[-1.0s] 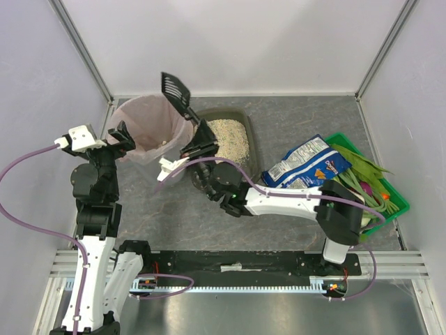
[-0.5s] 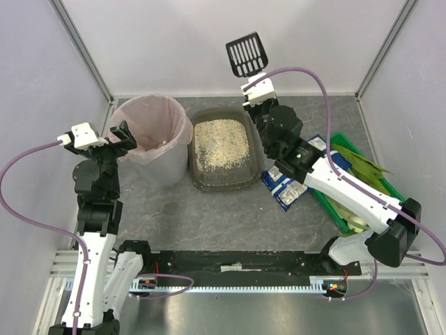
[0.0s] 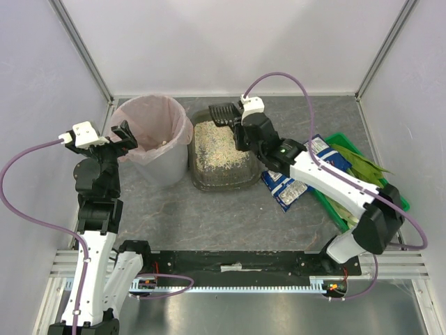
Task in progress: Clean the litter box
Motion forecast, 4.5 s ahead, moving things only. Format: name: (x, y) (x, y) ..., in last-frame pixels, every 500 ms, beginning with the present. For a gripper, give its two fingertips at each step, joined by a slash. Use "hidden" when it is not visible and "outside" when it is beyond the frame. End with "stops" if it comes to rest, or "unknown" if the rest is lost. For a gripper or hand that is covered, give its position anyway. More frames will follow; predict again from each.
black slotted litter scoop: (228, 117) (226, 142) stops
robot's left gripper: (96, 129)/(124, 120) (96, 129)/(125, 120) (99, 129)/(127, 121) (100, 128)/(128, 121) (100, 128)/(128, 121) (100, 128)/(128, 121) (102, 128)/(130, 121) (106, 130)/(134, 123) (119, 154)/(145, 149) (118, 159)/(144, 153)
robot's right gripper: (235, 136)/(241, 135) (234, 153)/(240, 152) (228, 149)/(233, 148) (226, 150)/(231, 149) (226, 154)/(231, 152) (224, 156)/(235, 153) (219, 156)/(236, 149) (237, 144)/(261, 139) (288, 132)/(315, 134) (304, 135)/(333, 138)

